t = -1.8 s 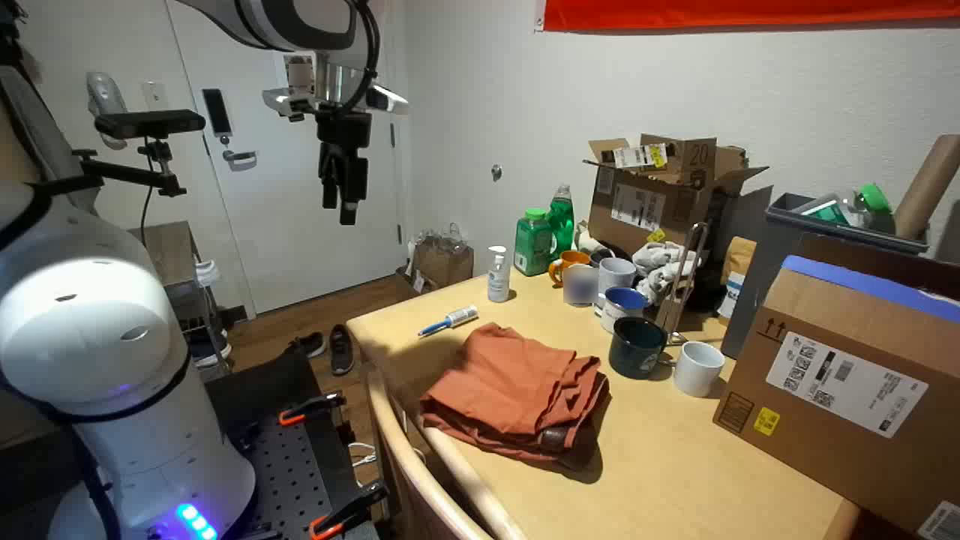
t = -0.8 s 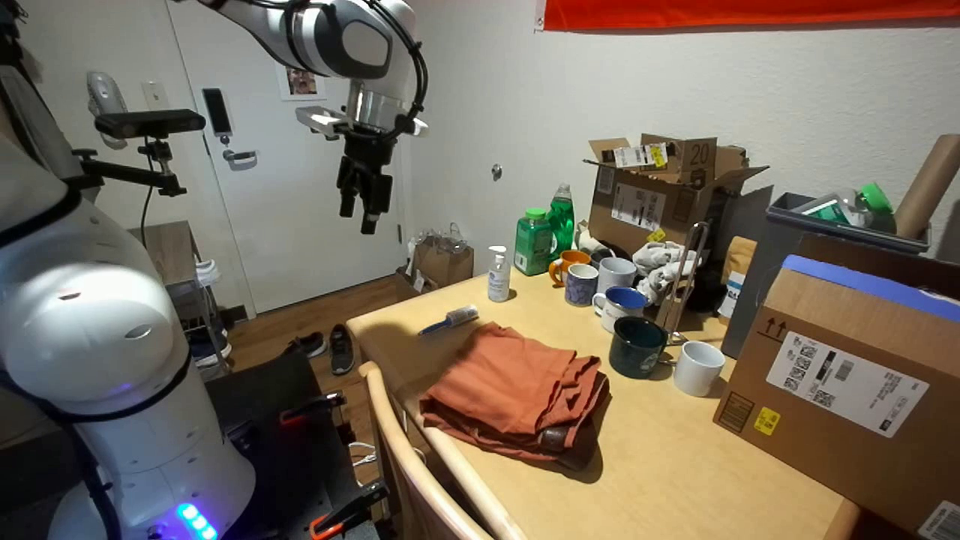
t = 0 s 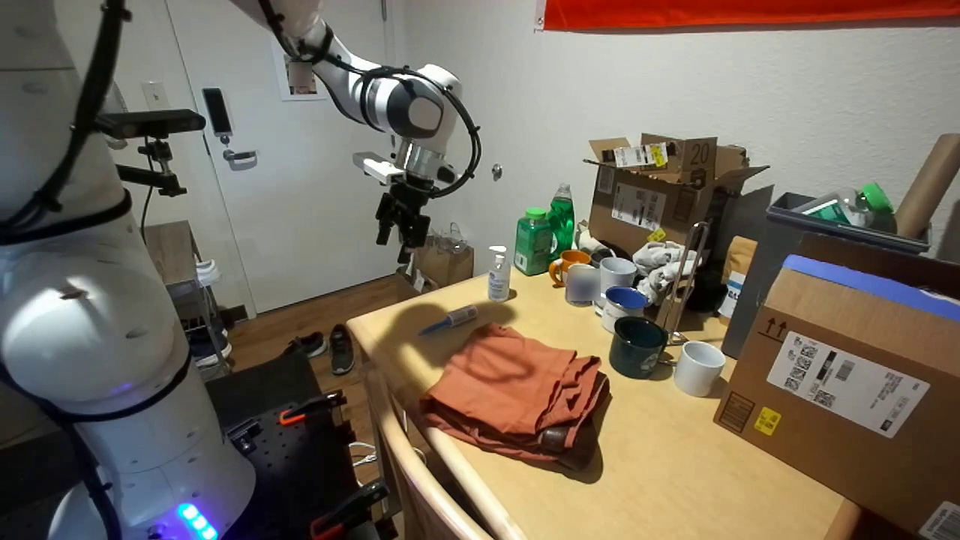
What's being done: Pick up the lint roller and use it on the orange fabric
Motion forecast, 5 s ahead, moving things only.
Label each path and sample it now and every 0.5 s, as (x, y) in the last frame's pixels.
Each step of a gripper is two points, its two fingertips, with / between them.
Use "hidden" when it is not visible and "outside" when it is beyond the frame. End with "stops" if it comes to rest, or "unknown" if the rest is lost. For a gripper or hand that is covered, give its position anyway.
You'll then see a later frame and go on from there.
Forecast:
gripper: (403, 262)/(383, 245) (409, 268)/(388, 251) (417, 281)/(396, 263) (418, 302)/(399, 283) (417, 318)/(400, 298) (425, 334)/(411, 313) (430, 338)/(415, 319) (435, 335)/(420, 318) (440, 338)/(427, 322) (436, 334)/(430, 328) (430, 331)/(428, 328)

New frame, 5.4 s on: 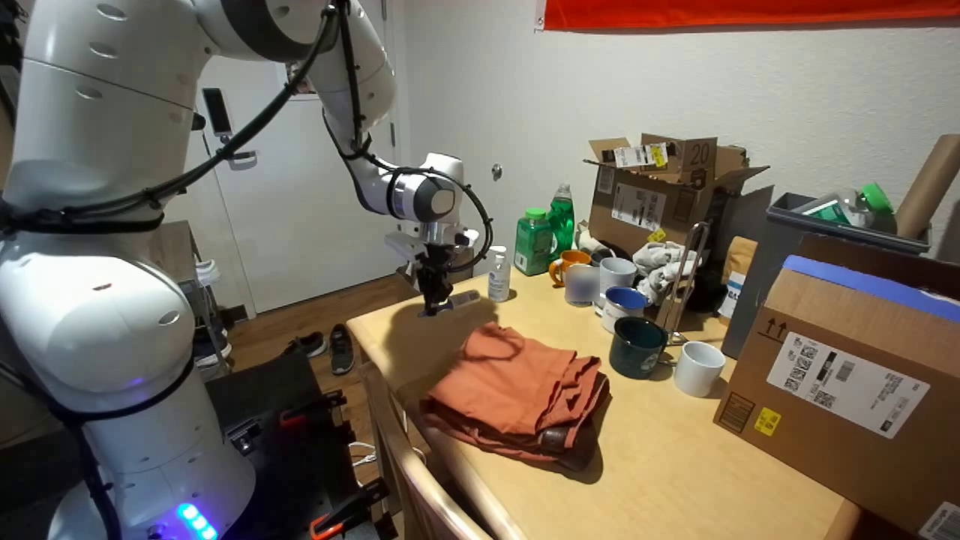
blue-handled lint roller: (454, 301) (461, 294) (461, 307) (467, 323) (472, 336) (477, 348) (485, 355) (490, 363) (489, 373) (486, 383) (487, 386)
gripper: (432, 315)/(430, 313) (438, 302)/(436, 300) (433, 320)/(431, 317) (437, 332)/(435, 330) (438, 348)/(436, 345) (449, 357)/(447, 354) (454, 363)/(453, 360) (459, 370)/(457, 366) (458, 377)/(457, 373) (451, 388)/(450, 383) (454, 392)/(453, 387)

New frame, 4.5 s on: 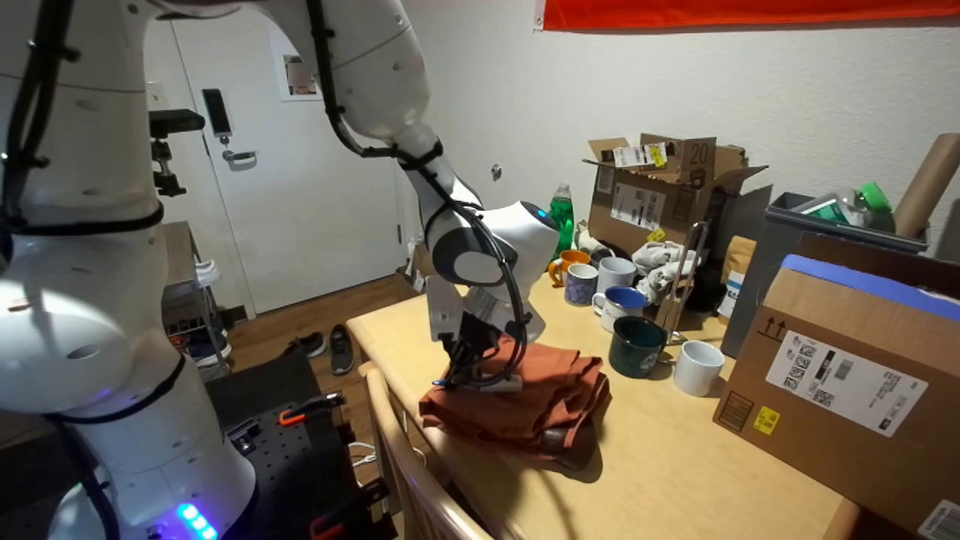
blue-handled lint roller: (486, 384) (488, 386) (490, 387) (498, 391) (518, 407) (529, 424) (539, 415) (551, 399) (563, 385) (557, 396) (551, 406)
gripper: (451, 388)/(451, 383) (454, 392)/(453, 387) (454, 392)/(453, 388) (462, 397)/(461, 392) (480, 412)/(479, 407) (492, 430)/(491, 425) (498, 432)/(497, 427) (506, 403)/(505, 398) (524, 393)/(522, 388) (530, 406)/(528, 402) (517, 423)/(516, 419)

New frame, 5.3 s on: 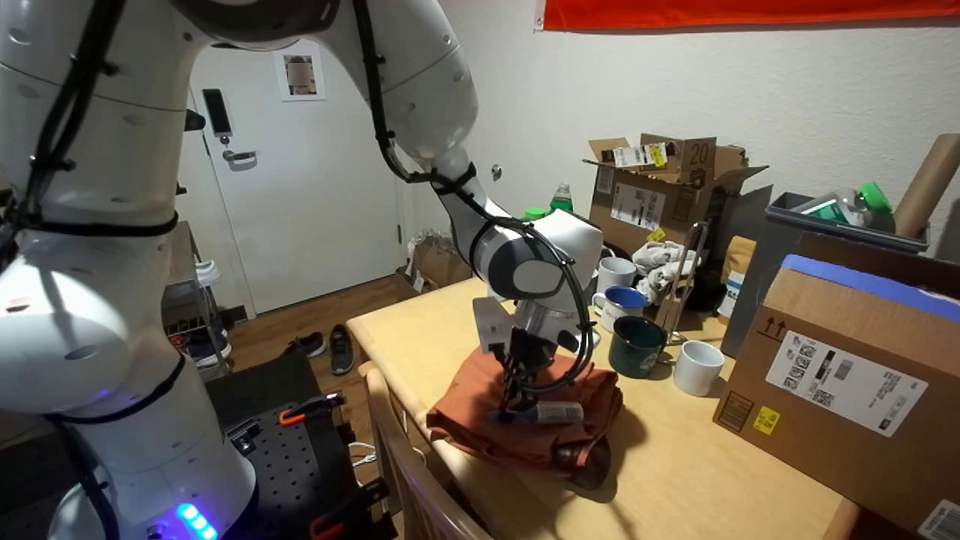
blue-handled lint roller: (547, 413) (537, 404) (527, 391) (516, 379) (505, 367) (495, 350) (493, 333) (509, 329) (525, 339) (533, 356) (543, 368)
gripper: (506, 420)/(505, 416) (499, 413)/(498, 409) (489, 400)/(487, 396) (482, 390)/(480, 387) (475, 378)/(473, 375) (467, 363)/(464, 360) (463, 346)/(461, 344) (480, 341)/(477, 338) (497, 350)/(495, 347) (501, 368)/(499, 365) (511, 378)/(508, 374)

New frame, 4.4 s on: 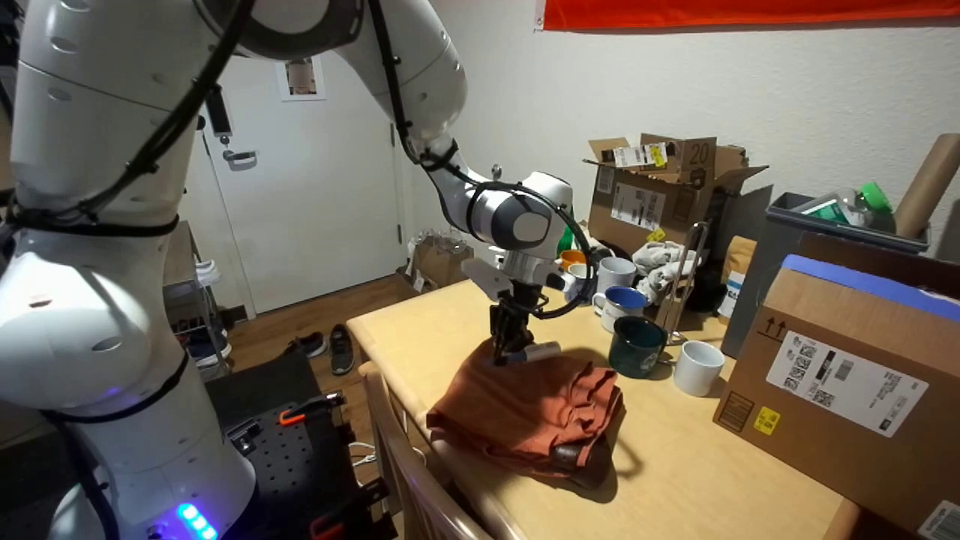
blue-handled lint roller: (531, 354) (541, 365) (551, 377) (564, 389) (581, 410) (582, 424) (567, 421) (544, 424) (521, 427) (514, 426) (512, 423)
gripper: (501, 364)/(498, 361) (509, 377)/(506, 374) (522, 386)/(519, 383) (528, 401)/(526, 397) (540, 426)/(538, 421) (547, 438)/(545, 432) (516, 428)/(515, 422) (488, 420)/(487, 414) (472, 428)/(472, 422) (470, 443)/(470, 437) (475, 433)/(474, 428)

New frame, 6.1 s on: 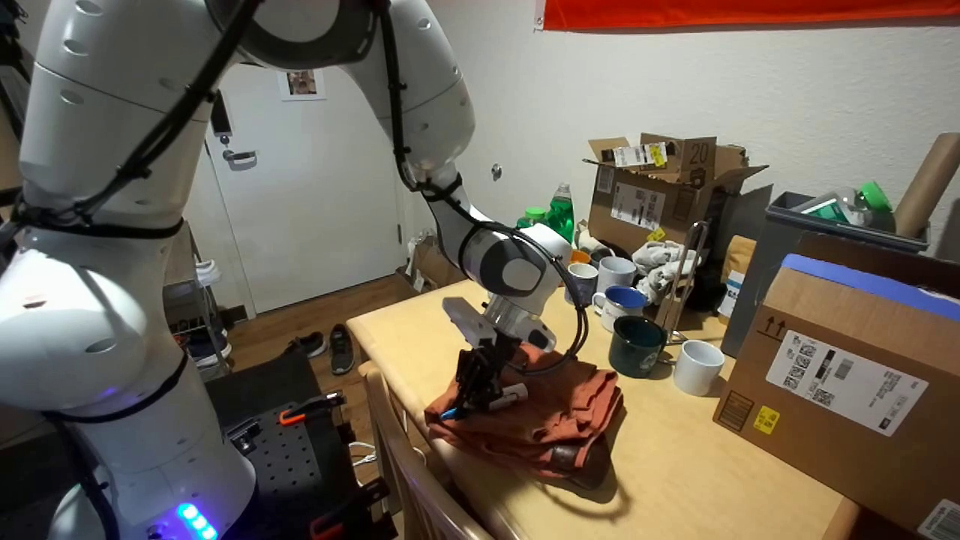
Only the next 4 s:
blue-handled lint roller: (494, 401) (482, 394) (471, 384) (462, 357) (454, 333) (453, 324) (451, 318) stops
gripper: (460, 417)/(458, 413) (452, 410)/(449, 406) (441, 404)/(437, 402) (436, 381)/(433, 379) (426, 354)/(423, 352) (427, 342)/(423, 340) (429, 340)/(425, 339) (430, 340)/(426, 339) (440, 339)/(436, 337)

